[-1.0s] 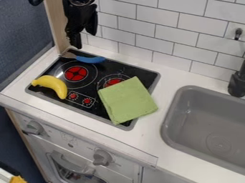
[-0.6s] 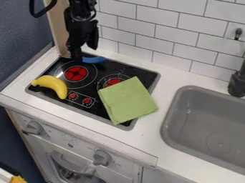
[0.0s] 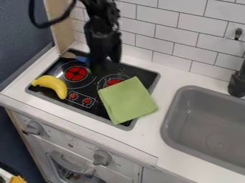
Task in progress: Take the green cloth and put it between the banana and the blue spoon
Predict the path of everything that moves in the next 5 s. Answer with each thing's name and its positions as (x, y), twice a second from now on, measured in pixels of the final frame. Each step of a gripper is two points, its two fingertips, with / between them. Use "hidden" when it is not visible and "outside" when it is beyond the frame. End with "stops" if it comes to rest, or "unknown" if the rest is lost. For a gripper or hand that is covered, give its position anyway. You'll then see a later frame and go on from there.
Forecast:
green cloth: (127, 100) (127, 100) (127, 99) (126, 92) (121, 81) (106, 78) (89, 77) (71, 77) (65, 75) (62, 73) (62, 73)
yellow banana: (52, 84) (52, 84) (52, 84) (52, 84) (52, 84) (51, 85) (46, 86) (42, 87) (38, 88) (36, 89) (34, 90)
blue-handled spoon: (85, 58) (85, 58) (85, 58) (85, 58) (85, 58) (83, 58) (81, 56) (79, 54) (77, 54) stops
black robot gripper: (96, 74)/(116, 63) (116, 96)/(136, 82) (120, 104)/(140, 92) (121, 100)/(139, 88) (117, 86)/(134, 75) (102, 84)/(117, 72) (83, 83)/(96, 71) (64, 83)/(76, 70) (58, 80)/(67, 67) (55, 74)/(64, 60) (56, 59)/(68, 44)

